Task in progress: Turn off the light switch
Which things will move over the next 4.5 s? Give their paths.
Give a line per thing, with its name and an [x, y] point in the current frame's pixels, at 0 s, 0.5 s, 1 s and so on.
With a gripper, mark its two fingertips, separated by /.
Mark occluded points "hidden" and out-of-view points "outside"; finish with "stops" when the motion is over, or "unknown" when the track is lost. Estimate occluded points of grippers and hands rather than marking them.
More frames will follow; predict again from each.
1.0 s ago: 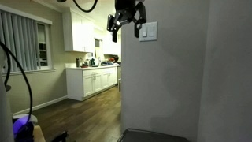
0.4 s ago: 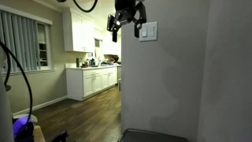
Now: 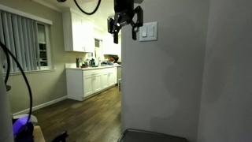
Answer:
black robot gripper: [116, 43]/[135, 40] [128, 48]/[135, 46] [135, 45]/[137, 45] [138, 43]/[140, 42] [140, 40]/[142, 40] [143, 37]/[144, 37] [143, 37]/[144, 37] [144, 39]/[145, 39] [145, 46]/[147, 45] [148, 51]/[151, 51]

